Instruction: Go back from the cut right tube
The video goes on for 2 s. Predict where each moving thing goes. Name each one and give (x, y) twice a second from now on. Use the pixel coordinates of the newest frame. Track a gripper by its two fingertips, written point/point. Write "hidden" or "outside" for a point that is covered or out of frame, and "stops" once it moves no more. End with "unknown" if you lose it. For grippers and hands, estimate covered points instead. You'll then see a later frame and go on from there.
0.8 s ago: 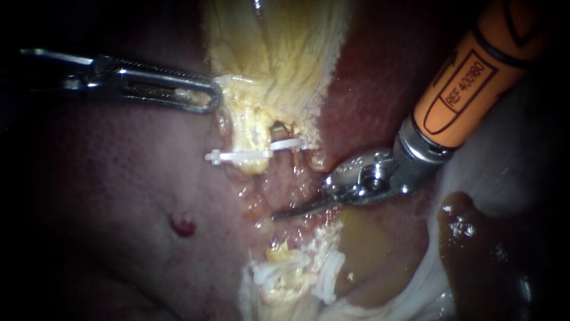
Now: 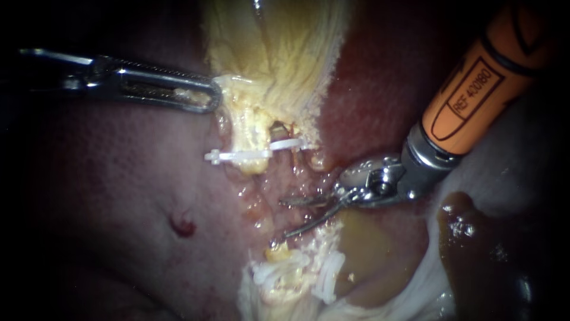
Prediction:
yellow gallbladder with clipped tubes: (273, 68) (273, 68) (273, 68) (280, 70) (285, 74)
left forceps gripper: (220, 92)/(217, 102) (219, 91)/(217, 102) (219, 91)/(216, 102) (239, 96)/(236, 107) (267, 109)/(265, 119)
right scissors gripper: (281, 202)/(272, 241) (316, 179)/(313, 223) (346, 159)/(348, 209) (353, 155)/(354, 206) (354, 154)/(357, 204)

